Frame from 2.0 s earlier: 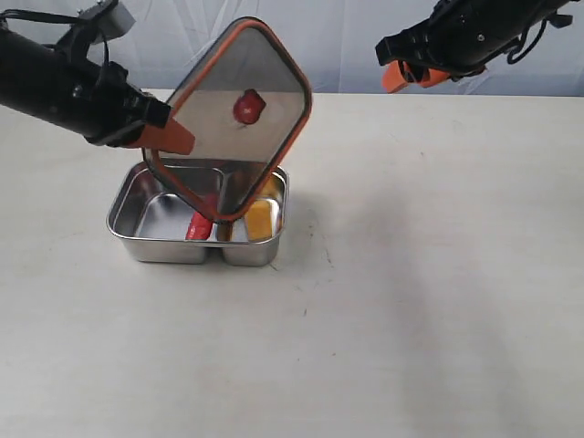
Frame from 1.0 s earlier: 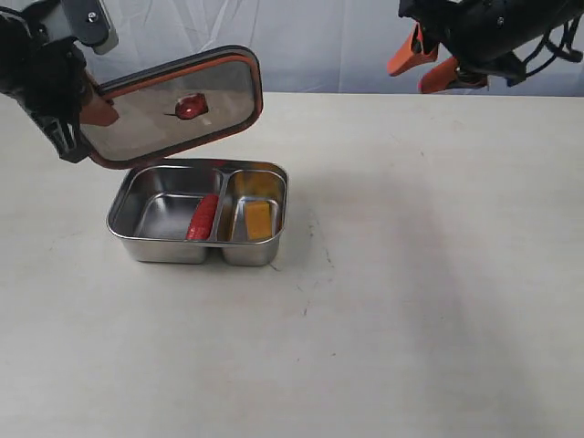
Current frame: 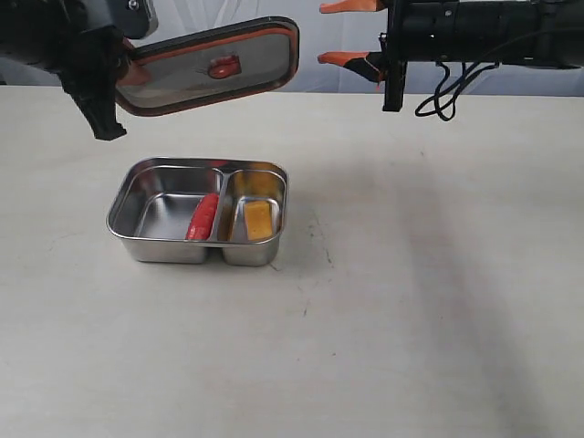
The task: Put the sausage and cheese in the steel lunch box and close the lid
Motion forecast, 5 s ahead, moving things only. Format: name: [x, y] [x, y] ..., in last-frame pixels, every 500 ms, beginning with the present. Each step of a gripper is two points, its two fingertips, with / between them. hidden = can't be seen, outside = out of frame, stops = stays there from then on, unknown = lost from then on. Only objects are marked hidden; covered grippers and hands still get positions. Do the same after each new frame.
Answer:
dark transparent lid with orange valve: [207, 67] [225, 57] [236, 57] [245, 60] [258, 60] [263, 72] [261, 80] [228, 102] [219, 149] [205, 145] [199, 153]
robot's left gripper: [146, 67]/[150, 80] [161, 47]/[163, 62] [183, 48]/[185, 62] [185, 56]/[187, 70] [188, 65]/[192, 94] [183, 32]/[195, 97] outside outside outside stops
robot's right gripper: [318, 7]/[319, 55] [312, 10]/[314, 59] [302, 16]/[305, 64] [302, 34]/[303, 52] [300, 39]/[302, 54] [306, 47]/[309, 60] [285, 55]/[290, 66] [280, 89]/[286, 99] [252, 126]/[259, 135] [240, 128]/[247, 138] [232, 129]/[240, 137]

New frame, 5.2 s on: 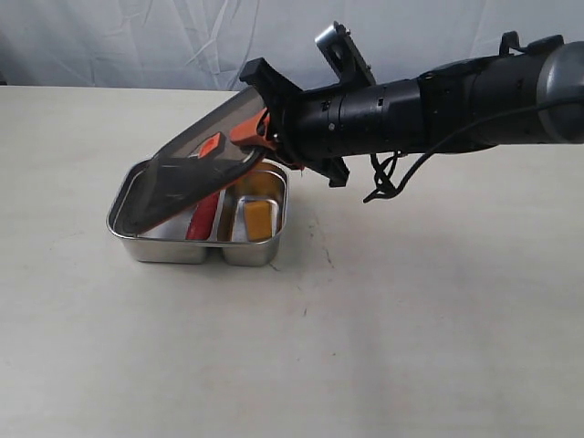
dark transparent lid with orange valve: [200, 160] [199, 164] [199, 168] [200, 176] [204, 187] [212, 192] [216, 197] [216, 200] stops
robot's right gripper: [231, 134]/[239, 143] [234, 133]/[242, 142] [232, 152]/[239, 160] [230, 169]/[248, 187] [235, 195]/[255, 213] [245, 205]/[270, 222] [242, 213]/[279, 236] [254, 223]/[294, 241] [258, 226]/[298, 242] [277, 203]/[316, 219] [359, 178]/[360, 178]

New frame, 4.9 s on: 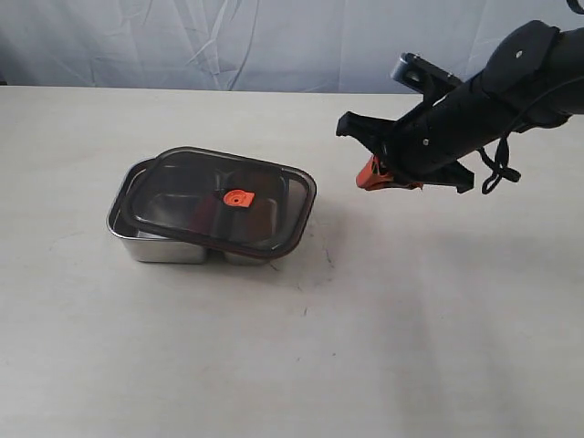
dark transparent lid with orange valve: [219, 201] [219, 201] [219, 201] [219, 201] [219, 201] [214, 197] [206, 192] [203, 193] stops
robot's left gripper: outside outside outside outside outside outside outside outside outside [35, 50]/[35, 50] [94, 121]/[94, 121]
robot's right gripper: [357, 182]/[360, 183] [311, 192]/[311, 192] [336, 164]/[336, 164] [333, 203]/[334, 203] [326, 197]/[326, 197] [312, 202]/[312, 202] [301, 185]/[301, 185] [297, 182]/[297, 182] [297, 187]/[297, 187] [305, 183]/[306, 183] [301, 137]/[301, 137]

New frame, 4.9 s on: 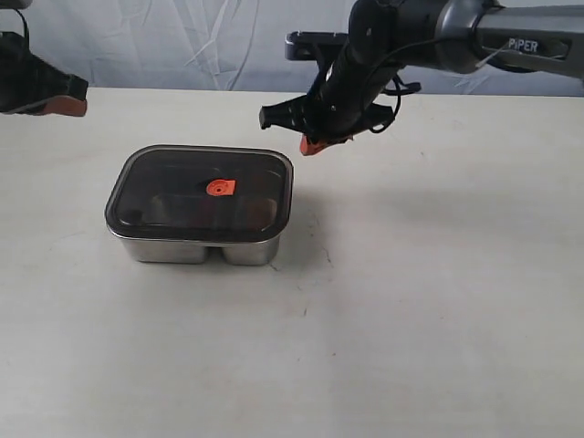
robot's left gripper: [86, 110]/[87, 110] [124, 144]/[125, 144] [130, 150]/[131, 150] [131, 178]/[132, 178] [139, 188]/[140, 188] [163, 193]/[163, 193] [158, 197]/[158, 197] [160, 196]/[161, 195] [136, 181]/[137, 181] [129, 185]/[129, 185] [130, 184]/[130, 184]
robot's right gripper: [303, 150]/[303, 150] [280, 148]/[280, 148] [276, 179]/[276, 179] [272, 185]/[272, 185] [272, 188]/[272, 188] [273, 191]/[273, 191] [273, 195]/[273, 195] [273, 195]/[274, 195] [276, 172]/[277, 172] [270, 177]/[270, 177] [270, 180]/[270, 180]

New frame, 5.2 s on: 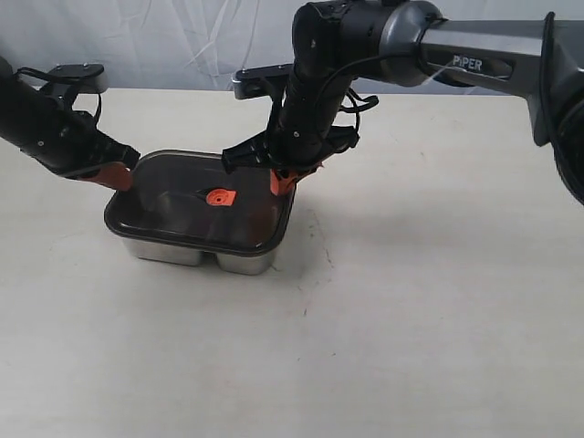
robot's left gripper: [129, 185]/[129, 185] [112, 133]/[112, 133] outside outside outside outside outside outside outside outside outside
robot's right gripper: [273, 195]/[273, 195] [270, 154]/[271, 154] [394, 74]/[394, 74] [449, 127]/[449, 127] [452, 116]/[452, 116] outside outside outside outside stops

